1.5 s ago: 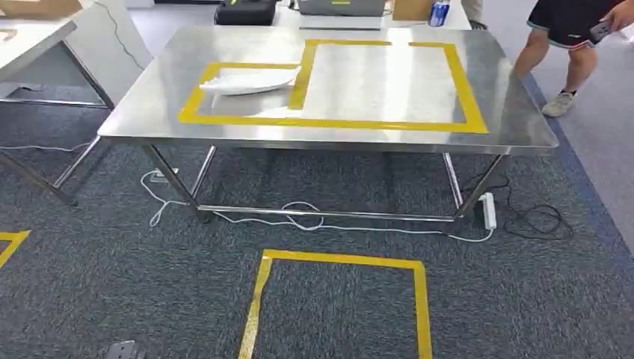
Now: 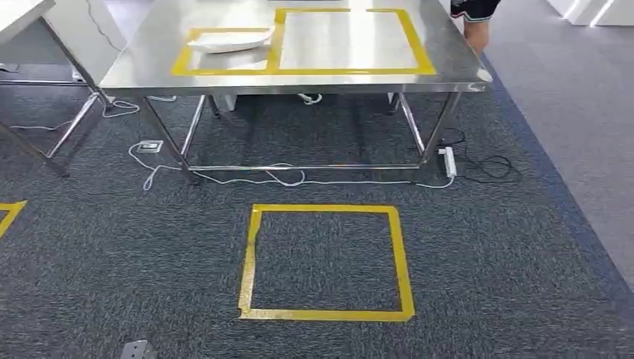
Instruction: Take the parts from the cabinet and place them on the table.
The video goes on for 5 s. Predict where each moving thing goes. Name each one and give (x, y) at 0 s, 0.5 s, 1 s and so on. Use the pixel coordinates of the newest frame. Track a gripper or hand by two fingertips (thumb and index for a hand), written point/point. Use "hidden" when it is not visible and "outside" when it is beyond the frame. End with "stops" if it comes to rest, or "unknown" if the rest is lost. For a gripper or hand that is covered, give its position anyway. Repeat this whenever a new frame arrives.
left gripper: (133, 343)/(143, 342) (131, 344)/(141, 342) (139, 340)/(149, 338) (147, 340)/(157, 338) (147, 341)/(157, 339) (145, 340)/(155, 338) (147, 345)/(157, 343) stops
left hand: outside outside outside outside (627, 112)/(622, 115) (570, 92)/(564, 96) (484, 69)/(478, 74) (410, 58)/(404, 63) (331, 53)/(325, 59) (252, 54)/(246, 61) (174, 64)/(169, 70)
right hand: outside outside outside outside outside outside outside (551, 87)/(554, 94) (465, 70)/(468, 77) (383, 59)/(387, 66) (308, 58)/(313, 65)

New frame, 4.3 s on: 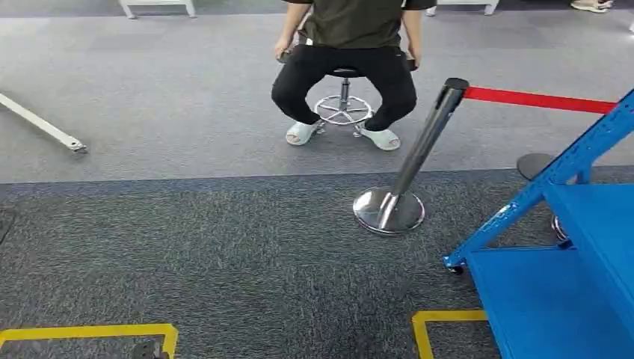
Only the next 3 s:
left hand: (283, 51)/(277, 57) (205, 60)/(200, 66) (127, 70)/(123, 76) (71, 88)/(68, 95) outside outside outside
right hand: (413, 59)/(417, 66) (338, 59)/(343, 65) (264, 58)/(268, 64) (194, 64)/(200, 70) (116, 76)/(123, 82) (52, 95)/(60, 100) outside

